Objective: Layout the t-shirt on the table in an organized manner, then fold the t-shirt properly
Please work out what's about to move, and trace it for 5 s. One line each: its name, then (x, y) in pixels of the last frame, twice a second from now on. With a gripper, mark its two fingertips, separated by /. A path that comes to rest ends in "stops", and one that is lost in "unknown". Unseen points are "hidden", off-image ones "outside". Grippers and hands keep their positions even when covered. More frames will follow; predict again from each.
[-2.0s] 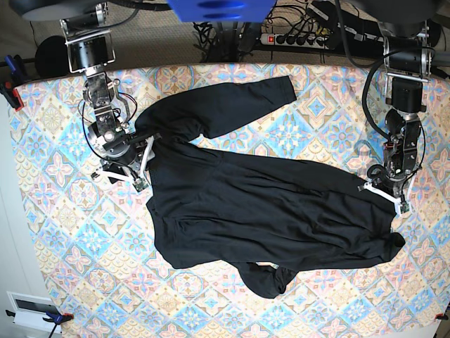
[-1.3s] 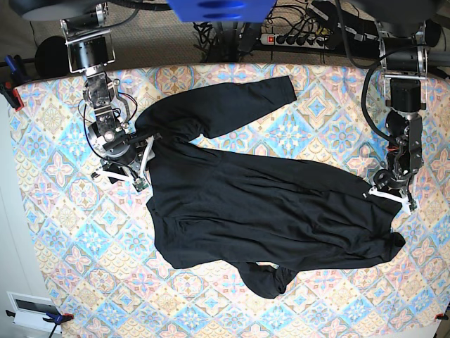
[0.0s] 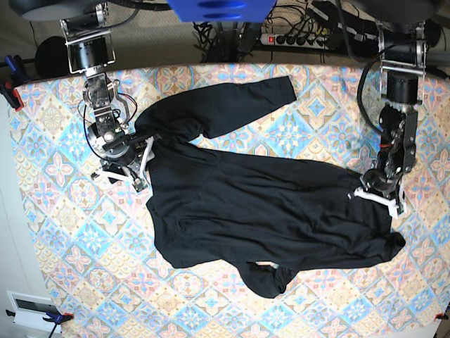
black long-sleeved t-shirt: (253, 193) (270, 184) (276, 180) (278, 178) (278, 178) (278, 178) (278, 178) (260, 179) (230, 176) (224, 175) (224, 175)
robot's left gripper: (366, 199)/(365, 199) (379, 147)/(379, 147) (391, 133)/(388, 134) (399, 132)/(384, 138) (397, 132)/(382, 139) (397, 132)/(382, 139) (398, 136)/(382, 143) (414, 143)/(401, 153) (416, 152)/(404, 163) (363, 176)/(348, 184) (347, 177)/(332, 184)
robot's right gripper: (141, 166)/(126, 174) (143, 172)/(128, 180) (166, 174)/(152, 184) (183, 164)/(168, 172) (185, 201)/(170, 205) (189, 187)/(176, 190) (184, 185)/(181, 185) (135, 178)/(134, 178) (86, 164)/(86, 164) stops

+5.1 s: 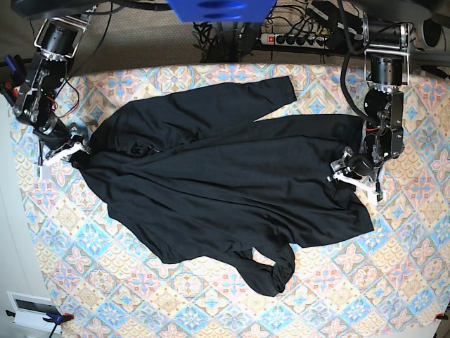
robot's left gripper: (347, 177)/(332, 184) (355, 181)/(339, 188) (346, 180)/(331, 187) (343, 195)/(343, 195) (369, 220)/(368, 221) (380, 266)/(380, 267) (377, 267)/(365, 274) (365, 214)/(351, 221) (351, 184)/(337, 189) (348, 193)/(334, 198) (334, 198)/(319, 202)
robot's right gripper: (88, 163)/(87, 163) (88, 163)/(88, 163) (88, 163)/(87, 163) (88, 163)/(88, 163) (88, 163)/(88, 163) (88, 164)/(88, 163) (88, 163)/(87, 163) (88, 164)/(87, 164) (95, 175)/(94, 175) stops

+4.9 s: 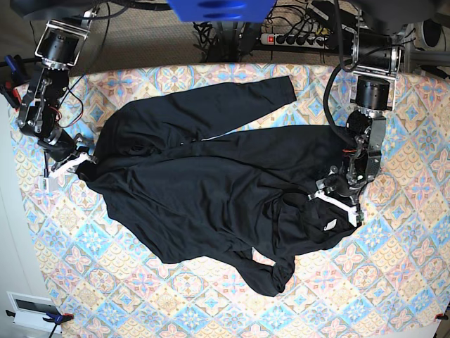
black long-sleeved t-shirt: (226, 179) (226, 179) (226, 179) (226, 179) (226, 178) (229, 175) (230, 173) stops
robot's left gripper: (337, 198)/(322, 202) (330, 195)/(315, 198) (327, 192)/(312, 195) (326, 188)/(325, 188) (349, 167)/(349, 168) (356, 132)/(355, 133) (360, 115)/(359, 115) (360, 98)/(356, 99) (363, 90)/(353, 92) (376, 124)/(367, 128) (369, 148)/(361, 154)
robot's right gripper: (94, 174)/(94, 174) (96, 174)/(96, 174) (98, 174)/(98, 174) (98, 174)/(98, 174) (98, 174)/(98, 174) (99, 172)/(99, 172) (98, 172)/(98, 171) (95, 147)/(95, 147) (84, 144)/(84, 144) (90, 140)/(86, 139) (97, 140)/(91, 139)

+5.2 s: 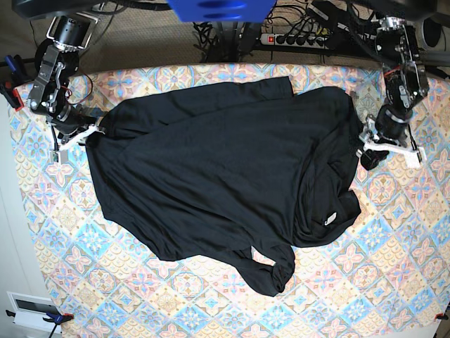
robot's left gripper: (372, 163)/(364, 169) (377, 182)/(370, 188) (364, 195)/(352, 207) (333, 207)/(322, 220) (309, 201)/(300, 207) (340, 220)/(340, 220) (363, 213)/(362, 213) (368, 200)/(354, 209) (372, 210)/(362, 225) (369, 198)/(357, 211) (366, 223)/(365, 223)
robot's right gripper: (97, 140)/(91, 139) (94, 151)/(88, 150) (95, 151)/(86, 150) (95, 151)/(86, 150) (95, 151)/(86, 149) (95, 151)/(86, 150) (108, 151)/(99, 150) (112, 161)/(102, 161) (112, 162)/(102, 161) (112, 166)/(102, 166) (110, 167)/(100, 167)

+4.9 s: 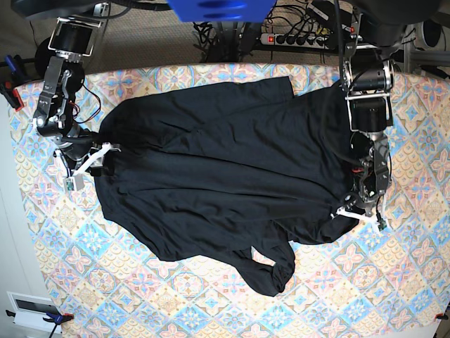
black long-sleeved t-shirt: (233, 170) (235, 171) (237, 172) (238, 173) (238, 173) (238, 173) (238, 173) (254, 176) (271, 180) stops
robot's left gripper: (358, 212)/(357, 213) (392, 272)/(390, 273) (383, 234)/(378, 236) (405, 221)/(395, 229) (382, 160)/(371, 170) (371, 135)/(361, 145) (347, 160)/(342, 163) (388, 185)/(388, 186) (431, 188)/(431, 188) (431, 171)/(427, 176) (418, 153)/(414, 158)
robot's right gripper: (111, 168)/(101, 168) (111, 169)/(101, 170) (111, 167)/(101, 168) (111, 168)/(101, 168) (112, 167)/(102, 167) (112, 167)/(102, 168) (112, 168)/(102, 168) (111, 169)/(101, 170) (129, 166)/(119, 168) (142, 170)/(131, 173) (146, 186)/(131, 191)

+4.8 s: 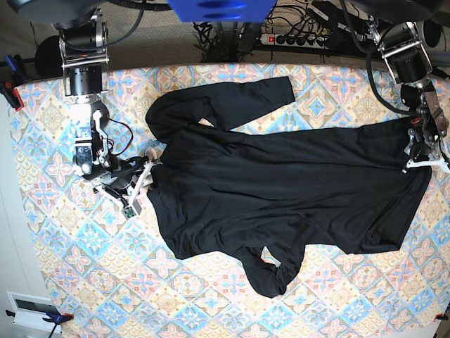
black long-sleeved t-shirt: (274, 180) (274, 180) (276, 180) (276, 180) (275, 180) (274, 180) (272, 180) (268, 180) (253, 180) (244, 180) (240, 180)
robot's left gripper: (419, 158)/(416, 163) (417, 151)/(414, 156) (417, 151)/(414, 156) (417, 152)/(413, 157) (415, 152)/(411, 157) (411, 152)/(407, 157) (410, 152)/(407, 157) (409, 152)/(406, 157) (402, 160)/(399, 165) (402, 157)/(398, 162) (367, 163)/(362, 166)
robot's right gripper: (150, 181)/(135, 187) (144, 187)/(130, 191) (156, 189)/(141, 192) (158, 202)/(143, 207) (170, 190)/(155, 193) (165, 187)/(153, 190) (153, 187)/(151, 187) (117, 187)/(116, 187) (97, 187)/(96, 187) (89, 189)/(88, 189) (81, 195)/(80, 195)

